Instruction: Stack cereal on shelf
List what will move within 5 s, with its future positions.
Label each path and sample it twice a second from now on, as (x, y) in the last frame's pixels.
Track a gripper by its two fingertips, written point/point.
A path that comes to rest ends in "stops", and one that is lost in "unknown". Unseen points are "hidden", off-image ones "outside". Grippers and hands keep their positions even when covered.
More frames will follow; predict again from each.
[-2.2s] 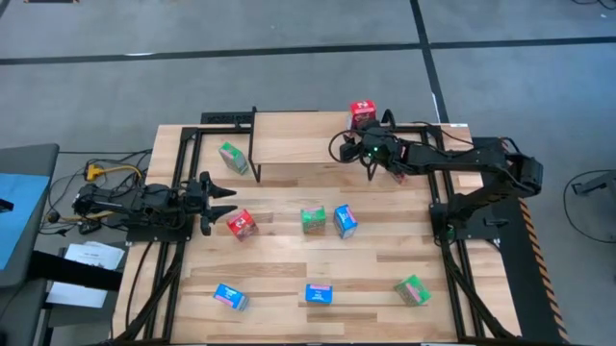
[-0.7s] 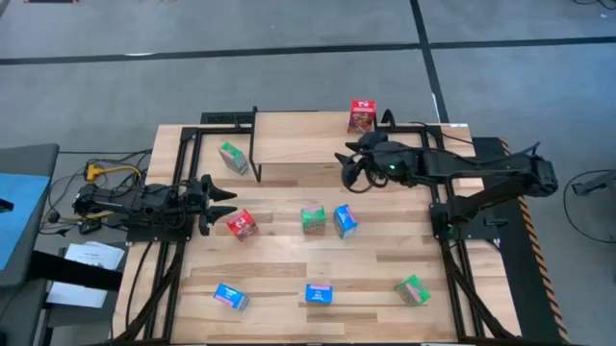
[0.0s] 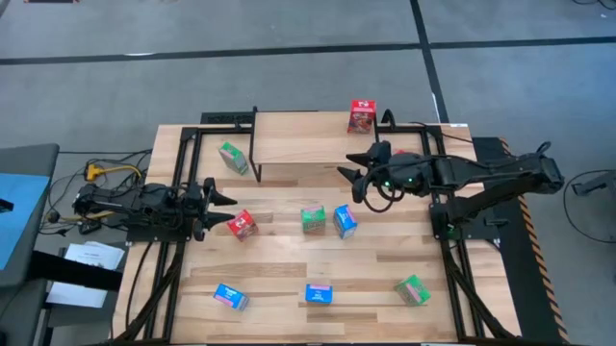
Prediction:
robot's left gripper: (237, 203)/(235, 217) (237, 200)/(233, 219) (229, 172)/(233, 192) (232, 183)/(230, 205) (243, 182)/(243, 206) (269, 188)/(271, 212) (288, 196)/(293, 220) (300, 203)/(304, 226) (303, 202)/(308, 224) (306, 205)/(309, 223) (307, 208)/(310, 221)

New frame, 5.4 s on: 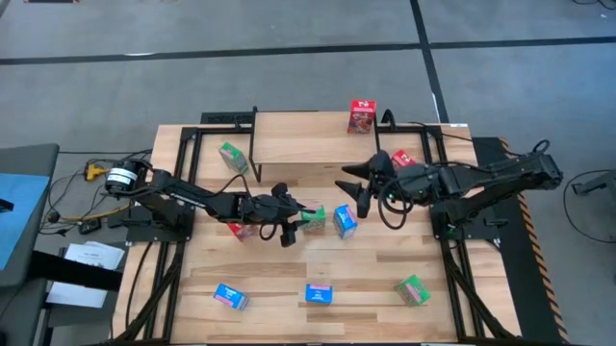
green cereal box: (313, 220) (304, 177) (294, 134) (296, 111) (311, 113) (312, 113) (308, 115) stops
robot's left gripper: (307, 208)/(309, 220) (305, 193)/(308, 206) (284, 134)/(290, 148) (281, 97)/(286, 111) (304, 104)/(306, 116) (305, 100)/(307, 112) (302, 102)/(304, 114) (301, 100)/(304, 114) (297, 93)/(301, 107) (287, 116)/(288, 129) (292, 116)/(293, 129)
robot's right gripper: (335, 182)/(342, 168) (336, 189)/(342, 174) (336, 190)/(342, 175) (335, 192)/(342, 177) (337, 200)/(342, 185) (338, 204)/(343, 188) stops

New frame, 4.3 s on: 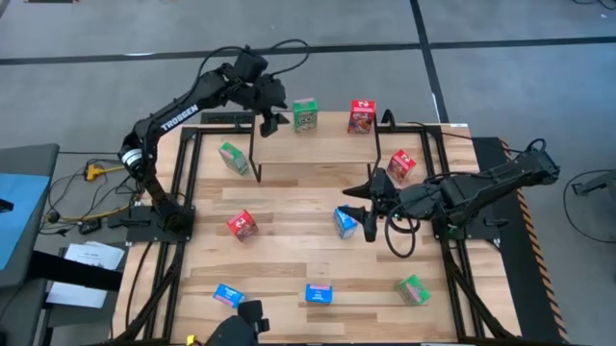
robot's left gripper: (286, 108)/(288, 122) (290, 117)/(291, 130) (294, 109)/(295, 123) (296, 111)/(298, 124) (297, 105)/(300, 118) (295, 102)/(299, 116) (292, 108)/(296, 121) (278, 118)/(281, 133) (266, 140)/(266, 157) (265, 163)/(263, 179) (266, 170)/(263, 186)
robot's right gripper: (338, 208)/(343, 191) (338, 208)/(343, 191) (338, 208)/(343, 191) (338, 208)/(343, 192) (338, 208)/(343, 192) (338, 208)/(343, 191) (338, 208)/(343, 192) (338, 208)/(343, 192) (338, 218)/(341, 201) (335, 204)/(340, 190) (336, 195)/(339, 181)

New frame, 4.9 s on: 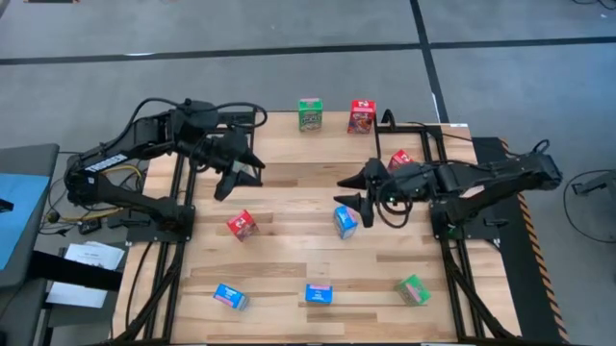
robot's left gripper: (265, 168)/(263, 184) (272, 175)/(266, 193) (278, 174)/(272, 191) (277, 177)/(271, 194) (276, 178)/(271, 195) (275, 173)/(272, 189) stops
robot's right gripper: (334, 199)/(338, 184) (341, 193)/(346, 178) (347, 203)/(352, 190) (348, 210)/(352, 198) (348, 212)/(356, 202) (346, 223)/(355, 213) (342, 230)/(351, 220) (345, 222)/(354, 212) (345, 219)/(356, 210) (342, 221)/(354, 213) (341, 225)/(352, 216)

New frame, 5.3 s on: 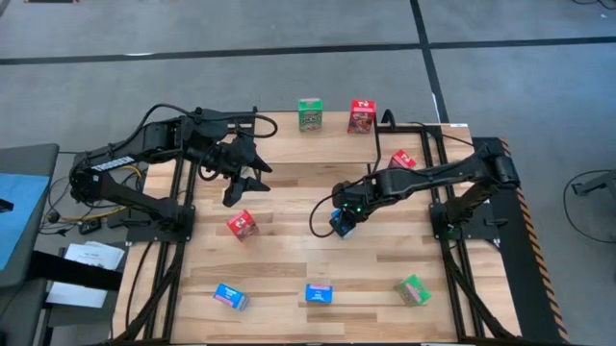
blue cereal box: (343, 223) (338, 229) (332, 236) (327, 242) stops
robot's left gripper: (272, 171)/(270, 188) (272, 170)/(271, 187) (271, 170)/(270, 187) (268, 167)/(267, 192) (268, 180)/(264, 206) (268, 181)/(264, 207) (267, 181)/(265, 206) (267, 178)/(265, 204) stops
robot's right gripper: (343, 223)/(350, 218) (344, 224)/(349, 219) (339, 222)/(344, 217) (340, 226)/(344, 221) (341, 232)/(345, 222) (342, 232)/(340, 212) (341, 238)/(334, 218) (344, 240)/(337, 220) (347, 241)/(336, 219) (337, 243)/(325, 219) (343, 246)/(329, 224)

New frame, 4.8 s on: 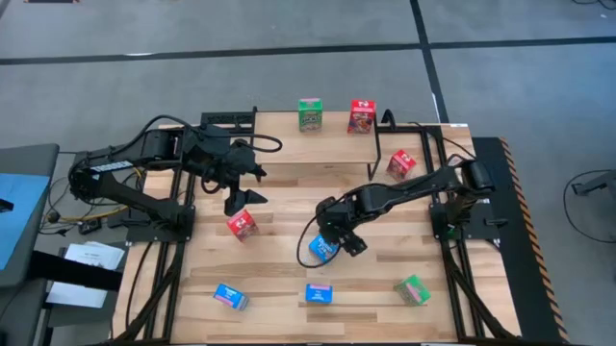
blue cereal box: (326, 243) (325, 244) (323, 244) (319, 242) (317, 239) (316, 237) stops
robot's right gripper: (341, 245)/(328, 224) (342, 245)/(329, 224) (339, 244)/(327, 223) (338, 238)/(326, 217) (337, 236)/(329, 219) stops

